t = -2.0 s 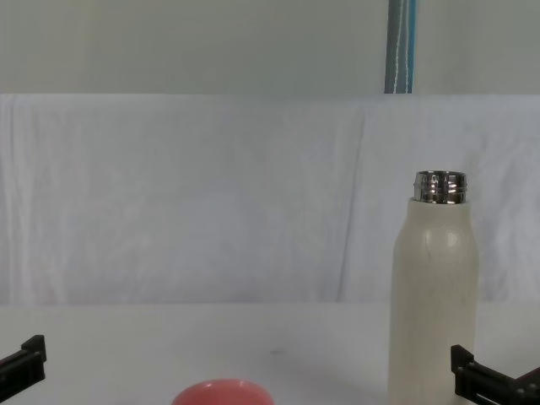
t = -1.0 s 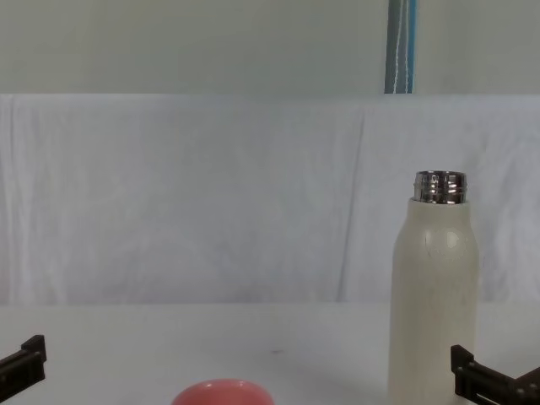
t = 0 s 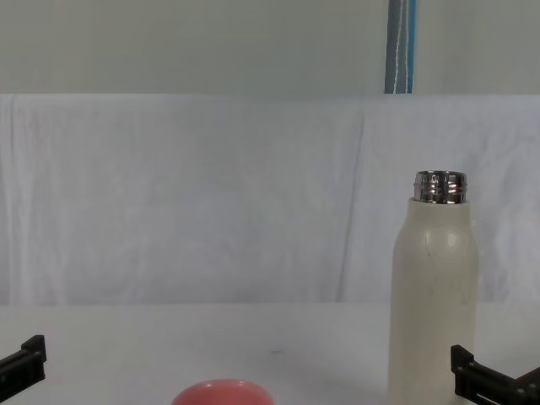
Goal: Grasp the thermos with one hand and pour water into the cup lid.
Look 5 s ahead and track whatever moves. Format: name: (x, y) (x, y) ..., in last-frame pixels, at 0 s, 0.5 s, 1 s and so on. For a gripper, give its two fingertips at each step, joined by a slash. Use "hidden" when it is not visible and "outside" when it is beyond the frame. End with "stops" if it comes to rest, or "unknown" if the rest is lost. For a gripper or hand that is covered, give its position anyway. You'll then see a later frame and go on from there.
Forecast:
right gripper: (456, 357)/(538, 337) (456, 357)/(538, 337) (456, 357)/(538, 337) (456, 357)/(538, 337) (453, 358)/(538, 339) (445, 348)/(531, 331) (433, 330)/(515, 315) (417, 325)/(495, 309) (403, 332)/(478, 317) (399, 338)/(475, 324) (396, 336)/(472, 323)

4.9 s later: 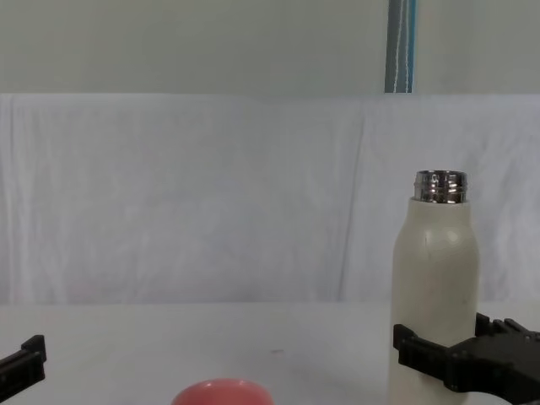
cream thermos with steel neck: (435, 308) (435, 307) (427, 306) (427, 306) (425, 301) (424, 296) (427, 281) (430, 264) (406, 285) (375, 315) (352, 331)
right gripper: (397, 336)/(473, 323) (392, 335)/(468, 323) (381, 328)/(456, 320) (383, 328)/(455, 320) (382, 323)/(454, 312) (381, 317)/(454, 304) (386, 310)/(459, 276) (392, 303)/(465, 243) (380, 335)/(438, 254) (364, 369)/(408, 276) (350, 382)/(383, 286)

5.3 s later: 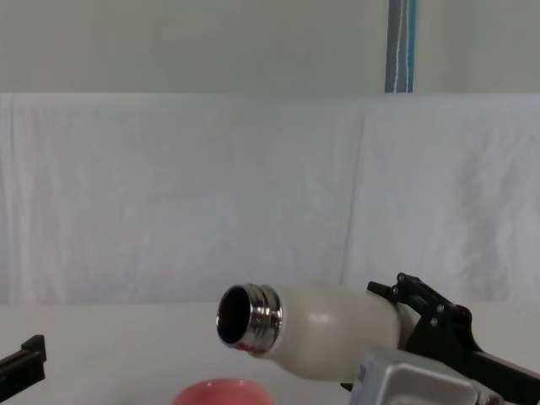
cream thermos with steel neck: (342, 336) (351, 332) (352, 324) (346, 323) (345, 322) (345, 320) (345, 319) (347, 318) (349, 319) stops
right gripper: (343, 385)/(370, 288) (356, 379)/(375, 282) (356, 371)/(371, 275) (352, 369)/(364, 273) (353, 368)/(363, 271) (354, 366)/(362, 269) (355, 365)/(362, 268) (356, 364)/(364, 268) (359, 364)/(365, 268) stops

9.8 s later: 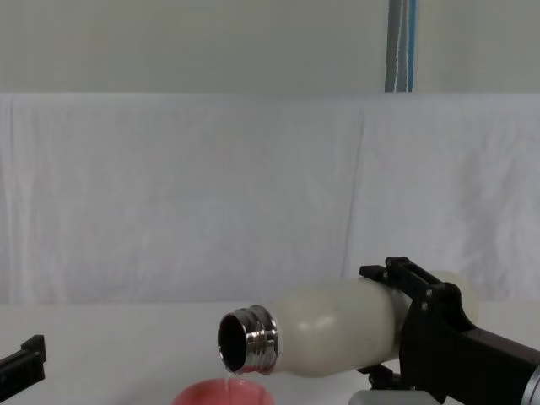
cream thermos with steel neck: (348, 324) (345, 321) (383, 311) (420, 302) (457, 293) (486, 283) (487, 289) (464, 295) (458, 305) stops
right gripper: (359, 370)/(362, 272) (349, 367)/(364, 272) (373, 352)/(408, 274) (396, 338)/(451, 276) (419, 323)/(494, 278) (440, 309)/(519, 291) (440, 312)/(516, 300) (419, 315)/(493, 301) (415, 324)/(487, 314) (415, 329)/(488, 318) (416, 334)/(488, 322)

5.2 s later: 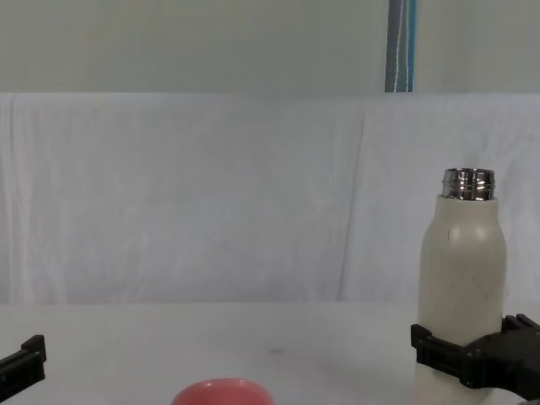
right gripper: (416, 336)/(489, 323) (417, 331)/(491, 319) (420, 327)/(496, 314) (425, 330)/(500, 315) (436, 337)/(506, 319) (451, 340)/(521, 322) (463, 345)/(537, 326) (453, 361)/(527, 338) (437, 365)/(510, 340) stops

